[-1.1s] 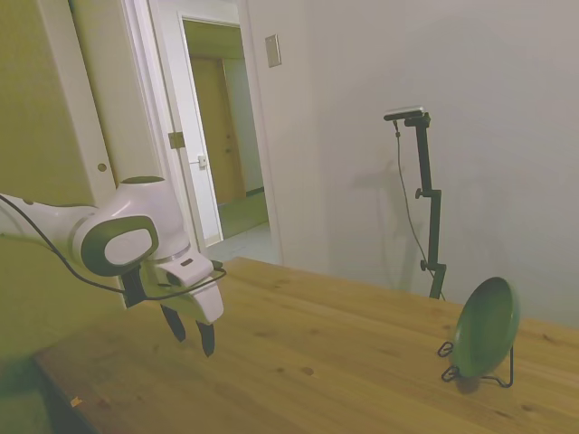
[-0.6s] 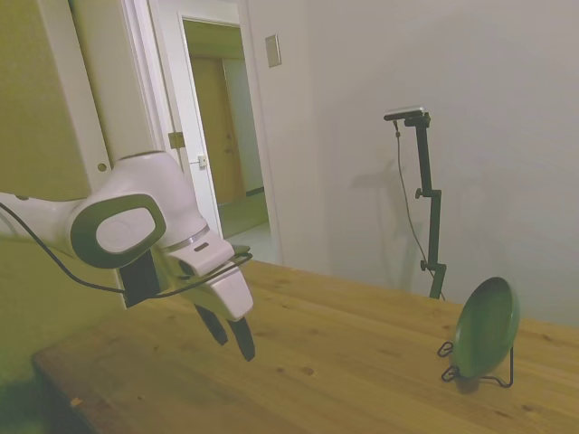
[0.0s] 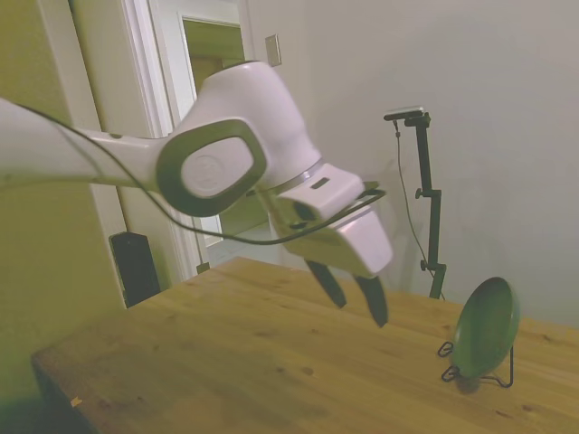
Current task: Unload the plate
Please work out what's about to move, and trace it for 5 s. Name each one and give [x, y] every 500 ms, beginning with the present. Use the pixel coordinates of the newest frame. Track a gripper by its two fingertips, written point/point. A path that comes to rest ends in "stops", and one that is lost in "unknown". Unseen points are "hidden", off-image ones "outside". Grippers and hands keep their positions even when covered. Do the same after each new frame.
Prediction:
green plate: [486, 327] [486, 327] [486, 327] [486, 327] [486, 327] [486, 327] [486, 328] [486, 329] [477, 324] [427, 298] [377, 272]
gripper: [380, 322]/[343, 305] [442, 293]/[400, 280] [516, 306]/[466, 293] [531, 324]/[482, 308] [545, 338]/[495, 322] [540, 335]/[492, 320] [541, 336]/[493, 322] [528, 335]/[500, 326] [518, 328]/[510, 326] [505, 299]/[505, 299] [428, 239]/[428, 239]

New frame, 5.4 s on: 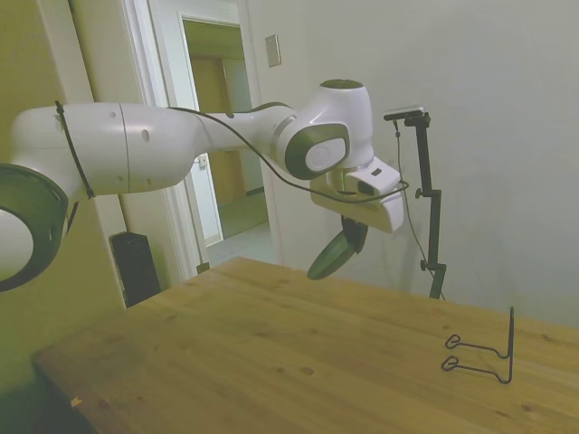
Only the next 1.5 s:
green plate: [337, 251] [314, 290] [313, 315] [316, 332]
gripper: [361, 248]/[361, 248] [329, 289]/[329, 289] [337, 328]/[337, 328] [341, 342]/[341, 342]

